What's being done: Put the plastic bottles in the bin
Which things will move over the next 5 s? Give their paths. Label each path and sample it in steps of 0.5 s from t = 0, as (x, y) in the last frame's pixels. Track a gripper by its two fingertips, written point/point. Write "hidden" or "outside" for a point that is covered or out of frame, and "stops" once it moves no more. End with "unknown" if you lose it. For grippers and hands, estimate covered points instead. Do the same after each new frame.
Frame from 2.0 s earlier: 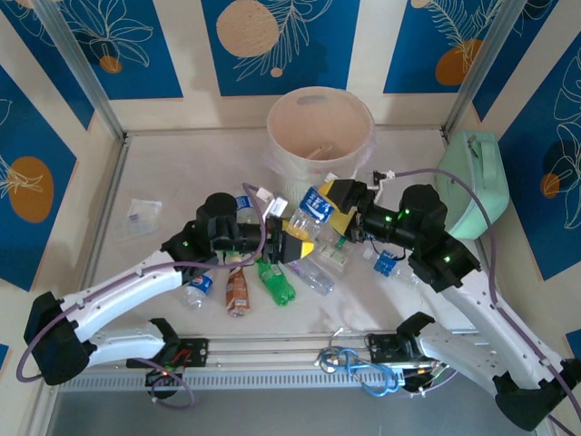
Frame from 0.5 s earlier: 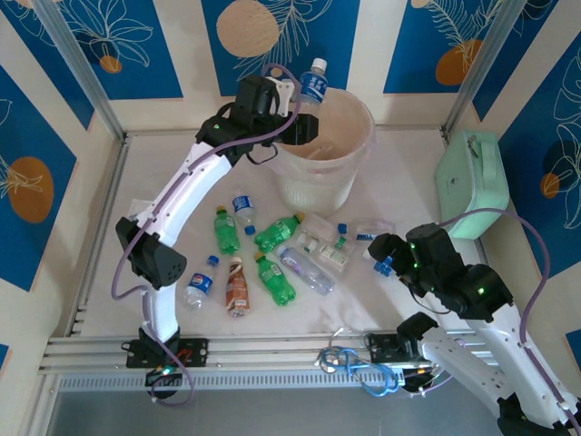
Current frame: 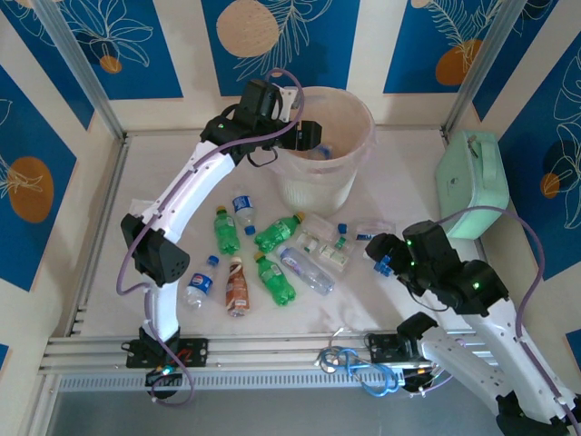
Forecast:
brown coffee bottle: (237, 289) (237, 289) (237, 289) (237, 289) (237, 289) (237, 289) (240, 288) (245, 287) (249, 285) (259, 270) (269, 257)
robot's left gripper: (293, 132)/(317, 135) (273, 125)/(304, 129) (204, 194)/(232, 191) (184, 253)/(212, 248) (176, 258)/(202, 246) (172, 262)/(195, 247) (173, 267)/(193, 252) (174, 268)/(194, 252) (191, 255)/(209, 241) (234, 225)/(245, 214) (263, 221)/(270, 215)
robot's right gripper: (375, 247)/(403, 269) (372, 248)/(402, 268) (353, 252)/(383, 266) (304, 271)/(336, 273) (241, 279)/(269, 275) (228, 300)/(257, 291) (225, 302)/(251, 294) (229, 301)/(249, 294) (241, 298)/(259, 292) (250, 270)/(266, 265) (265, 268)/(278, 263)

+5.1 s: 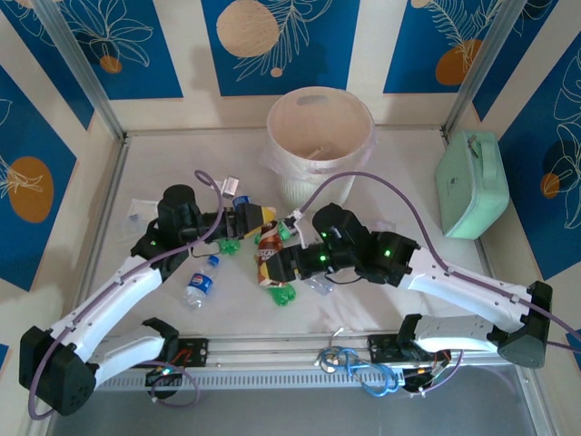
brown coffee bottle: (271, 254) (270, 254) (270, 251) (270, 240) (269, 239) (268, 237) (267, 216) (284, 154) (310, 124) (313, 152) (312, 144)
robot's left gripper: (267, 222)/(273, 216) (271, 218)/(274, 214) (271, 215)/(273, 212) (260, 206)/(261, 201) (256, 215)/(257, 209) (257, 215)/(258, 208) (252, 219)/(255, 194) (205, 195)/(226, 183) (195, 233)/(221, 224) (182, 250)/(212, 241) (185, 268)/(214, 261)
robot's right gripper: (264, 269)/(277, 264) (263, 270)/(276, 265) (262, 269)/(279, 263) (261, 257)/(287, 253) (262, 259)/(286, 254) (264, 259)/(284, 255) (262, 250)/(279, 246) (282, 160)/(302, 161) (308, 124)/(328, 130) (314, 120)/(341, 127) (304, 200)/(333, 199)

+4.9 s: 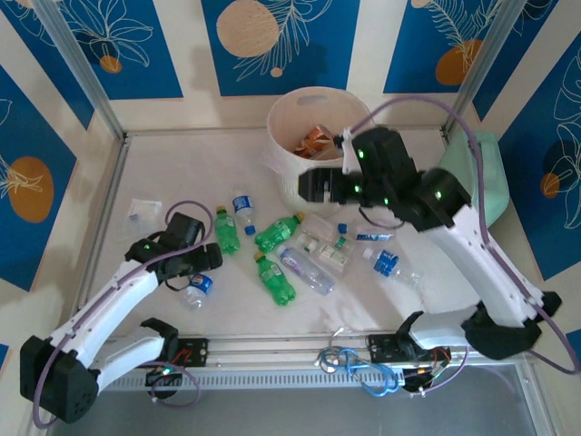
Pepsi bottle with blue cap: (201, 283) (201, 283) (204, 284) (209, 283) (215, 260) (231, 210) (240, 184) (247, 177) (250, 177) (253, 176) (266, 166)
robot's left gripper: (184, 265)/(213, 257) (188, 274)/(217, 267) (195, 280)/(220, 274) (200, 280)/(217, 275) (200, 256)/(216, 249) (227, 203)/(233, 190) (245, 173)/(242, 161) (252, 166)/(247, 156) (255, 166)/(249, 157) (257, 171)/(249, 157) (226, 166)/(235, 153)
robot's right gripper: (303, 182)/(332, 181) (297, 247)/(328, 245) (295, 247)/(325, 247) (297, 249)/(325, 250) (283, 255)/(310, 252) (257, 231)/(279, 232) (254, 208)/(268, 216) (247, 194)/(258, 203) (248, 195)/(257, 202) (249, 196)/(257, 202) (274, 166)/(287, 170)

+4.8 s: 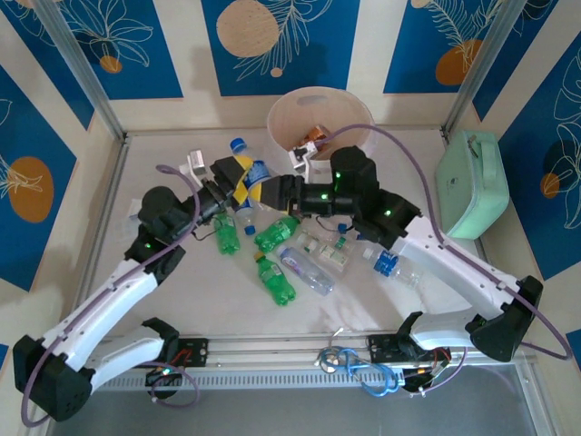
Pepsi bottle with blue cap: (255, 176) (282, 151) (309, 126) (326, 115) (307, 153) stops
robot's left gripper: (252, 178)/(250, 161) (205, 182)/(230, 172) (203, 210)/(231, 202) (203, 212)/(232, 205) (203, 215)/(231, 209) (208, 224)/(233, 218) (213, 233)/(236, 225) (214, 233)/(236, 225) (210, 235)/(233, 227) stops
robot's right gripper: (254, 193)/(264, 198) (312, 126)/(329, 130) (323, 116)/(343, 120) (320, 123)/(348, 127) (329, 119)/(361, 123) (367, 212)/(399, 220) (355, 262)/(384, 272) (310, 222)/(338, 224) (283, 140)/(310, 139) (274, 150)/(295, 144) (271, 155)/(282, 152)

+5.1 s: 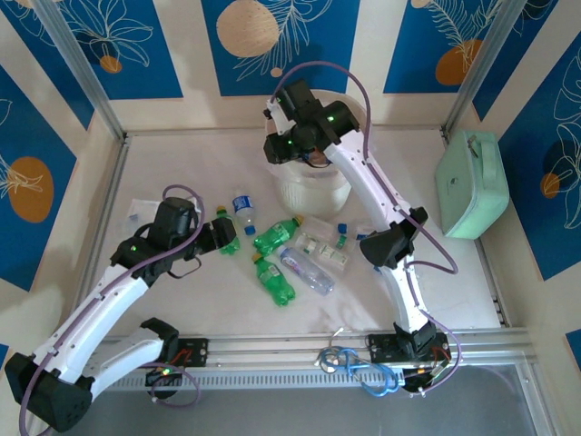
Pepsi bottle with blue cap: (304, 156) (294, 165) (286, 171) stops
tall clear bluish bottle: (306, 270) (301, 275) (295, 285) (295, 286) (297, 285) (297, 284) (297, 284) (297, 284) (297, 284) (290, 278) (278, 266)
white bin with plastic liner: (316, 152) (305, 159) (296, 164) stops
green bottle with yellow cap: (276, 236) (269, 245) (267, 249) stops
green bottle with yellow cap: (274, 281) (264, 288) stops
robot's left gripper: (208, 237)/(230, 229) (207, 237)/(229, 228) (206, 242)/(228, 233) (205, 244)/(227, 235) (205, 243)/(227, 234) (213, 241)/(232, 231) (218, 249)/(235, 237) (219, 252)/(235, 239) (220, 252)/(235, 239) (221, 252)/(237, 239) (235, 238)/(248, 226)
robot's right gripper: (271, 156)/(279, 153) (259, 164)/(265, 162) (252, 170)/(257, 168) (241, 174)/(262, 164) (286, 168)/(321, 158) (373, 258)/(407, 266) (313, 294)/(340, 289) (301, 296)/(326, 287) (300, 296)/(321, 288) (303, 302)/(317, 294) (282, 294)/(297, 284)

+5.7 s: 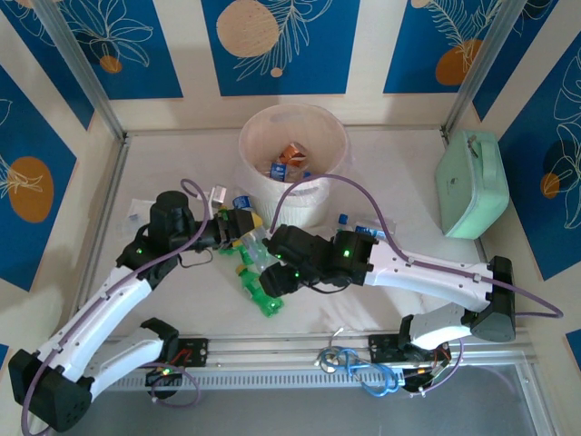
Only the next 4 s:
tall clear bluish bottle: (261, 251) (263, 238) (265, 225) (273, 143) (276, 136) (279, 151) (281, 161) stops
robot's left gripper: (254, 230)/(261, 222) (256, 228)/(262, 222) (251, 210)/(257, 202) (250, 105)/(255, 94) (255, 123)/(267, 106) (244, 113)/(259, 99) (209, 192)/(226, 184) (216, 234)/(231, 224) (218, 232)/(232, 222)
robot's right gripper: (268, 281)/(283, 272) (266, 280)/(285, 270) (299, 257)/(329, 249) (359, 251)/(389, 261) (373, 260)/(403, 275) (378, 256)/(408, 275) (380, 244)/(407, 265) (393, 243)/(416, 267) (385, 249)/(409, 271)

